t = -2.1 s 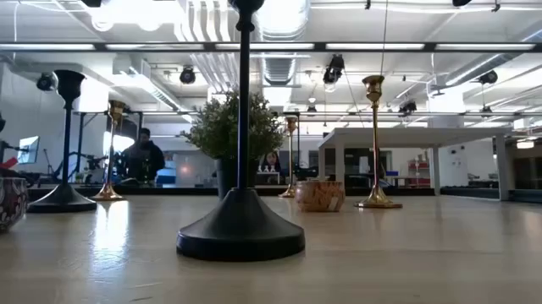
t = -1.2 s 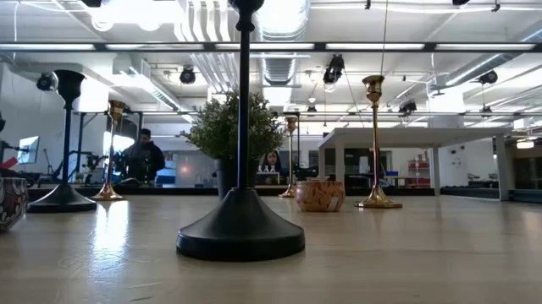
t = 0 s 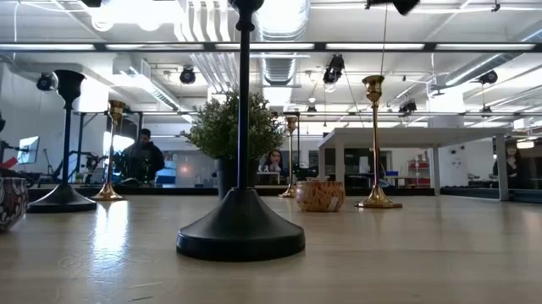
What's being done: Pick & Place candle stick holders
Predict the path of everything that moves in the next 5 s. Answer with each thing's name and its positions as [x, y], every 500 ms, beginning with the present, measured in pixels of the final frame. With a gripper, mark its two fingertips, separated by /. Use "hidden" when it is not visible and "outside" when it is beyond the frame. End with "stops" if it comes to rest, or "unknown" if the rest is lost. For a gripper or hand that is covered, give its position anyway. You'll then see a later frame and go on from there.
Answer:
gold candlestick holder: [376, 143] [376, 143] [376, 143] [376, 143] [376, 143] [376, 143] [375, 143] [384, 119] [400, 78] [410, 60] [410, 76]
robot's right gripper: [372, 1]/[372, 3] [428, 47]/[427, 49] [419, 117]/[420, 119] [403, 116]/[408, 121] [400, 117]/[403, 120] [384, 133]/[386, 134] [364, 122]/[367, 124] [364, 119]/[364, 120] [381, 60]/[381, 61] [410, 31]/[410, 31] [401, 64]/[401, 64]

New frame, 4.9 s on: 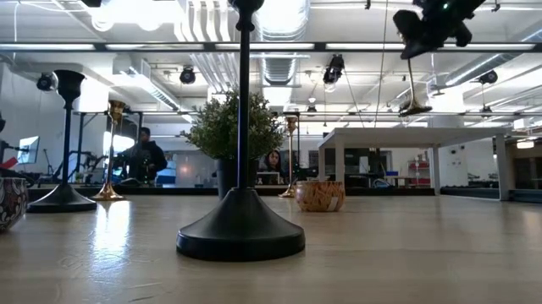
gold candlestick holder: [411, 73] [405, 91] [403, 102] [411, 101] stops
robot's right gripper: [403, 58]/[403, 58] [397, 77]/[398, 77] [401, 93]/[401, 93] [408, 86]/[408, 86] [410, 86]/[411, 86] [407, 91]/[408, 91] [407, 94]/[408, 94] [406, 99]/[411, 99] [400, 95]/[419, 95] [404, 89]/[422, 90] [418, 65]/[430, 72]

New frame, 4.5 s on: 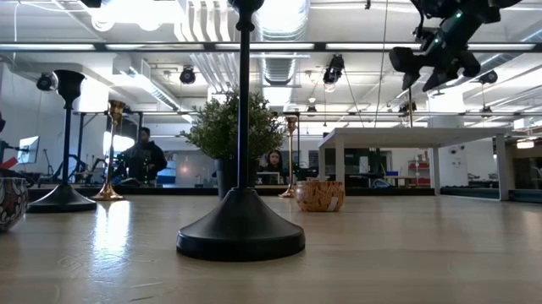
robot's right gripper: [404, 89]/[422, 90] [418, 65]/[430, 72] [395, 31]/[398, 48] [328, 59]/[335, 67] [306, 97]/[315, 99] [296, 125]/[306, 126] [291, 135]/[300, 135] [287, 138]/[296, 139] [285, 135]/[294, 136] [282, 144]/[288, 145] [286, 142]/[286, 142]

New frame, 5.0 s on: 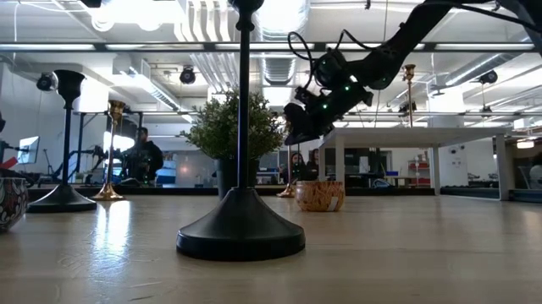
gold candlestick holder: [290, 158] [320, 114] [351, 70] [368, 87] [374, 94] [377, 98] [385, 99] stops
robot's right gripper: [286, 142]/[286, 142] [302, 79]/[302, 79] [349, 57]/[349, 57] [364, 72]/[364, 72] [377, 80]/[378, 80] [373, 90]/[373, 90] [384, 90]/[384, 90] [381, 90]/[381, 90] [381, 91]/[382, 90] [380, 92]/[386, 92] [374, 90]/[392, 89]

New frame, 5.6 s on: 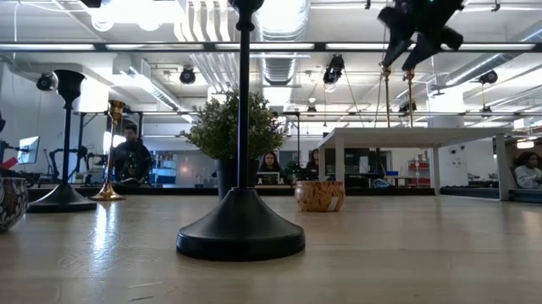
robot's left gripper: outside outside outside outside outside [144, 16]/[144, 13] [101, 85]/[102, 84] [89, 138]/[91, 138] [98, 139]/[111, 140] [105, 128]/[119, 130] [110, 135]/[121, 137]
robot's right gripper: [385, 65]/[402, 69] [410, 8]/[411, 25] outside/[431, 5] outside outside outside outside stops

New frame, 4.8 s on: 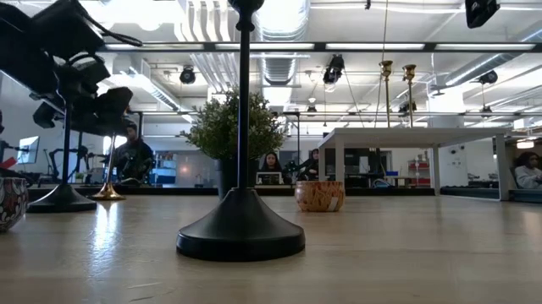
gold candlestick holder: [111, 151] [112, 151] [144, 113] [160, 11] [227, 6] [275, 5] [297, 3] [307, 3] [313, 3] [318, 5] [323, 8]
robot's left gripper: [112, 134]/[126, 135] [119, 138]/[120, 139] [151, 97]/[152, 97] outside outside outside outside outside outside outside outside
robot's right gripper: outside outside outside outside outside outside outside outside outside outside [320, 3]/[320, 3]

